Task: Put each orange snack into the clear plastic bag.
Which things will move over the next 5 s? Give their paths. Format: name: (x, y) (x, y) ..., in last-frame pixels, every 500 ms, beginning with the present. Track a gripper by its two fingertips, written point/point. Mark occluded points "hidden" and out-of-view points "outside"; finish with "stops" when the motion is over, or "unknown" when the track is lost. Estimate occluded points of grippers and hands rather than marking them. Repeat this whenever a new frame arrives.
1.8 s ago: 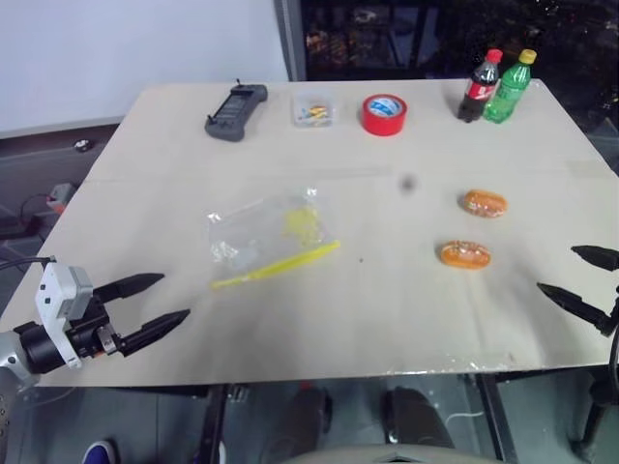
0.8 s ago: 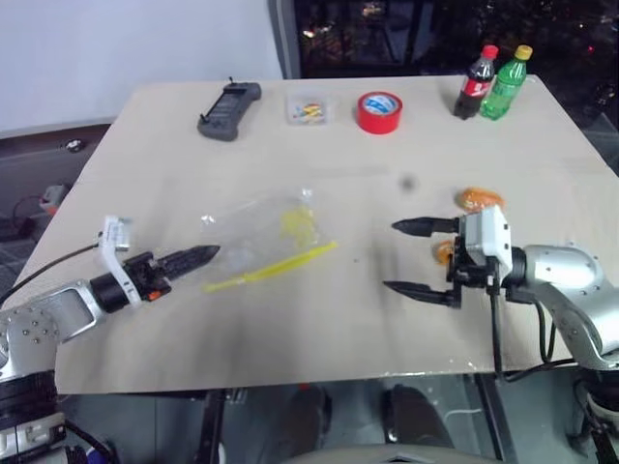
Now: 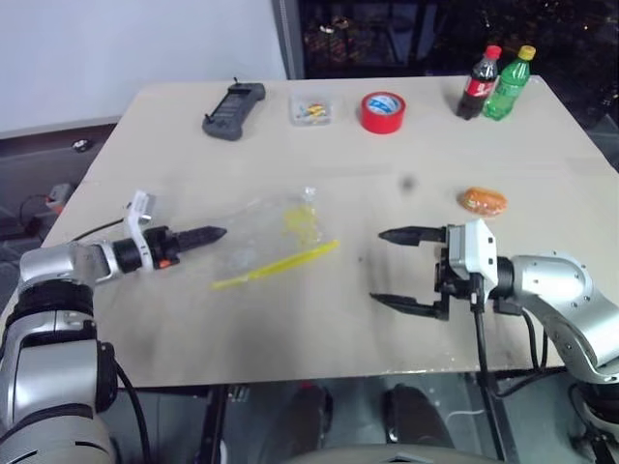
clear plastic bag with yellow zipper: (271, 237) (313, 238) (341, 237) (362, 238) (381, 239) (384, 242) (373, 210) (344, 183) (328, 174) (317, 162) (315, 162)
left gripper: (227, 231)/(215, 239) (270, 237)/(259, 250) (302, 233)/(291, 248) (321, 230)/(312, 253) (352, 229)/(340, 250) (358, 233)/(352, 242) (344, 208)/(342, 211) (321, 181)/(320, 185) (309, 168)/(308, 172) (305, 157)/(304, 160) (308, 159)/(307, 162)
right gripper: (378, 235)/(369, 294) (386, 234)/(374, 294) (389, 232)/(374, 291) (388, 230)/(372, 288) (389, 228)/(371, 286) (399, 227)/(379, 280) (404, 223)/(385, 268) (405, 197)/(385, 234) (383, 179)/(363, 215) (360, 162)/(340, 199) (351, 145)/(334, 184)

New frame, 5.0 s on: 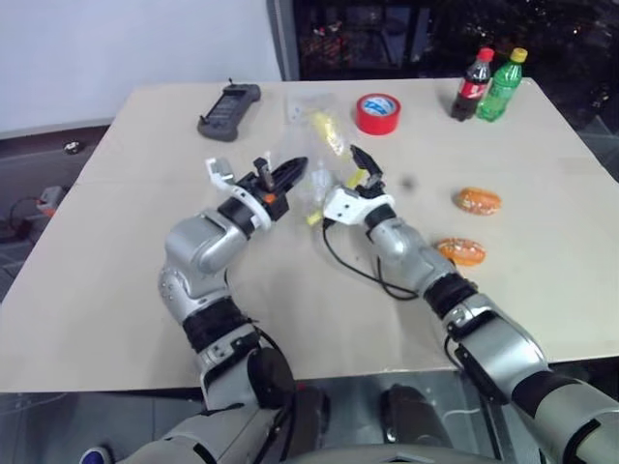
clear plastic bag with yellow zipper: (315, 162) (337, 180) (341, 188) (333, 188) (328, 188) (325, 181) (324, 187) (324, 194) (324, 196) (325, 200) (326, 204)
wrapped orange snack: (460, 251) (456, 251) (454, 250) (454, 250) (454, 250) (454, 250) (454, 250) hidden hidden hidden (449, 246)
wrapped orange snack: (479, 201) (473, 198) (471, 197) (471, 197) (471, 197) (473, 197) (474, 197) (473, 197) (471, 196) (468, 195) (464, 194)
left gripper: (308, 159)/(307, 162) (305, 182)/(301, 190) (318, 202)/(326, 219) (332, 201)/(350, 223) (340, 198)/(351, 211) (323, 192)/(327, 197) (308, 198)/(312, 204) (310, 208)/(313, 214) (313, 215)/(316, 221) (313, 220)/(315, 227) (312, 225)/(313, 232)
right gripper: (351, 145)/(334, 184) (370, 159)/(363, 175) (373, 170)/(371, 176) (362, 173)/(360, 178) (355, 172)/(353, 177) (368, 169)/(367, 174) (362, 178)/(361, 182) (345, 193)/(345, 197) (337, 203)/(337, 207) (345, 204)/(343, 212) (354, 206)/(350, 217)

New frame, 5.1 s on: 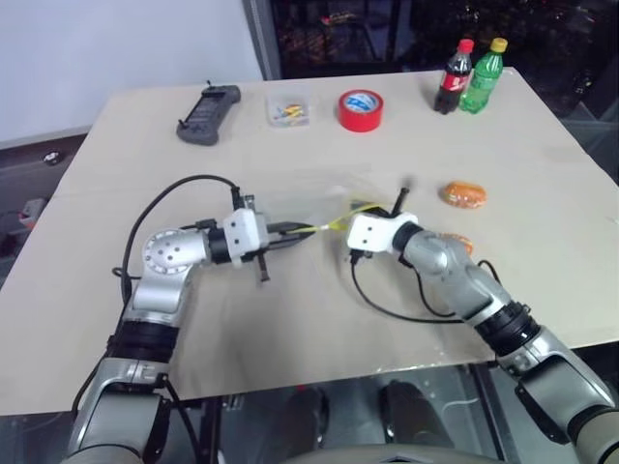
clear plastic bag with yellow zipper: (327, 204) (331, 196) (333, 189) (337, 195) (337, 205) (336, 222) (335, 221) (335, 210) (331, 207) (325, 215) (313, 226)
wrapped orange snack: (449, 246) (454, 249) (457, 250) (455, 246) (396, 215) (360, 219) (353, 211) (352, 210) (348, 212) (347, 213) (340, 215)
wrapped orange snack: (464, 194) (470, 197) (474, 198) (474, 198) (474, 198) (474, 198) (473, 198) (471, 197) (473, 196) (402, 221) (339, 232)
left gripper: (314, 226)/(315, 232) (310, 213)/(312, 219) (307, 204)/(309, 210) (309, 214)/(312, 219) (314, 225)/(316, 231) (323, 247)/(324, 253) (320, 244)/(321, 250) (311, 224)/(313, 230) (301, 216)/(304, 221) (302, 227)/(305, 233) (307, 244)/(310, 250)
right gripper: (352, 203)/(346, 230) (394, 198)/(377, 236) (456, 219)/(432, 260) (460, 237)/(448, 256) (400, 211)/(394, 226) (369, 215)/(362, 234) (386, 202)/(375, 232) (442, 191)/(430, 216) (468, 189)/(460, 205) (407, 217)/(399, 231) (349, 229)/(341, 244)

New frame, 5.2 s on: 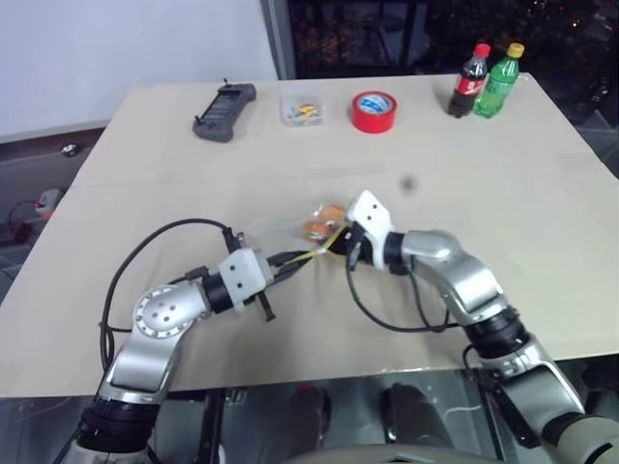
clear plastic bag with yellow zipper: (307, 230) (319, 220) (312, 221) (305, 230) (325, 225) (326, 225) (341, 207) (362, 190) (370, 207) (373, 210) (375, 210)
wrapped orange snack: (335, 217) (341, 218) (339, 217) (331, 223) (338, 226) (338, 225) (358, 207) (386, 189) (391, 201) hidden hidden
wrapped orange snack: (322, 230) (374, 232) (358, 230) (316, 232) (313, 240) (313, 240) (334, 221) (362, 199) (365, 211) hidden (366, 215)
left gripper: (309, 251)/(312, 257) (291, 231)/(295, 237) (297, 231)/(300, 237) (307, 249)/(309, 255) (295, 228)/(299, 235) (297, 230)/(300, 236) (307, 206)/(310, 212) (321, 182)/(324, 188) (327, 202)/(330, 207) (336, 203)/(339, 209) (337, 200)/(339, 207)
right gripper: (331, 228)/(324, 244) (377, 218)/(368, 246) (360, 216)/(349, 242) (324, 214)/(319, 246) (388, 215)/(373, 258) (380, 203)/(375, 235) (398, 179)/(399, 191) (422, 155)/(422, 167) (395, 183)/(392, 211) (338, 190)/(338, 212) (344, 193)/(343, 208)

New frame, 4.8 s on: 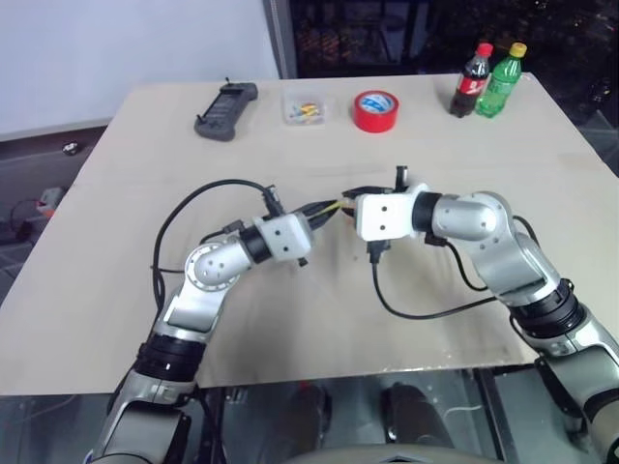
right gripper: (342, 193)/(341, 209) (346, 193)/(346, 208) (346, 197)/(346, 206) (345, 199)/(345, 207) (344, 201)/(345, 208) (344, 202)/(345, 209) (381, 204)/(380, 215) (352, 191)/(348, 217) (336, 193)/(335, 208) stops

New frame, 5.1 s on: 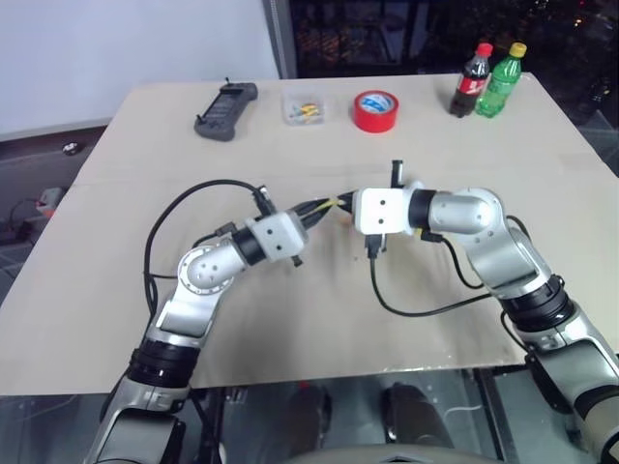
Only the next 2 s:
clear plastic bag with yellow zipper: (368, 210) (371, 207) (371, 200) (370, 198) (367, 233)
wrapped orange snack: hidden hidden (393, 202) (394, 200) (394, 215)
wrapped orange snack: (361, 215) (362, 213) (359, 209) (360, 201) (361, 215)
left gripper: (330, 199)/(333, 205) (332, 192)/(335, 199) (328, 185)/(330, 192) (321, 205)/(323, 212) (276, 237)/(295, 274)
right gripper: (338, 197)/(338, 205) (360, 192)/(360, 199) (432, 185)/(431, 192) (435, 202)/(434, 210) (481, 229)/(461, 265)

